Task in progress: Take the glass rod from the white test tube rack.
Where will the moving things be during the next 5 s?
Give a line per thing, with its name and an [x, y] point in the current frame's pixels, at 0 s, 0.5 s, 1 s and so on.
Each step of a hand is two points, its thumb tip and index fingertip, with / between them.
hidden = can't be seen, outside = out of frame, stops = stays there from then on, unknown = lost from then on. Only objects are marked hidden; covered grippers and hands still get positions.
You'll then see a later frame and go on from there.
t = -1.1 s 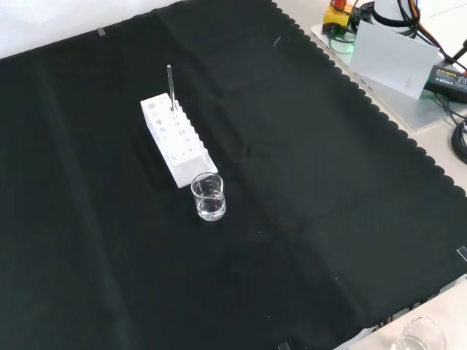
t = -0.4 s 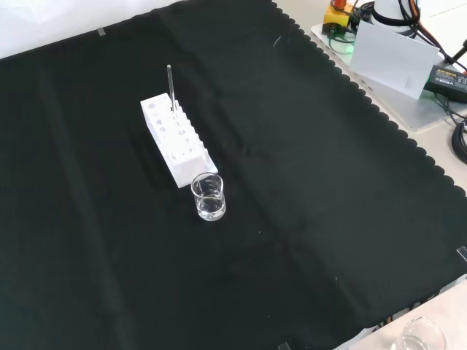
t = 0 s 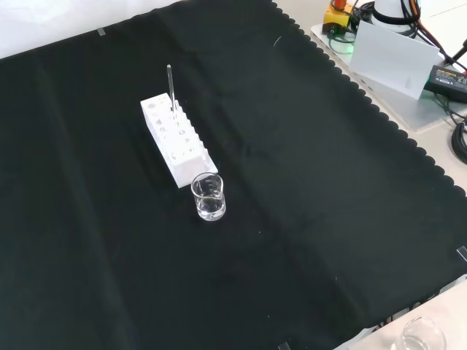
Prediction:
black and white robot hand: outside outside outside outside outside outside [128, 7]/[175, 16] [129, 20]/[173, 32] [132, 33]/[172, 43] [134, 42]/[173, 50] [142, 57]/[178, 64]

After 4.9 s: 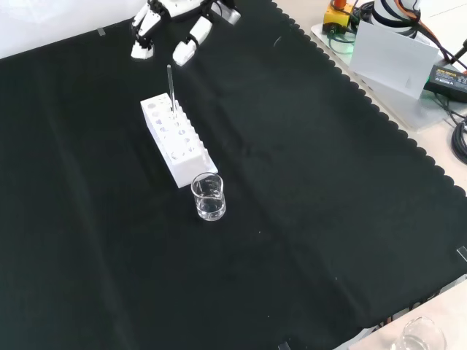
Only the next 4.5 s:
clear glass rod: [174, 106] [173, 105] [172, 105] [171, 104] [172, 105] [173, 106] [171, 103] [168, 93] [166, 76] [164, 59]
black and white robot hand: [141, 55]/[179, 63] [146, 63]/[175, 67] [152, 70]/[172, 71] [157, 76]/[171, 75] [160, 78]/[173, 77] [163, 79]/[174, 78] [161, 77]/[172, 77] [159, 67]/[171, 66] [159, 46]/[172, 47] [160, 25]/[173, 27]

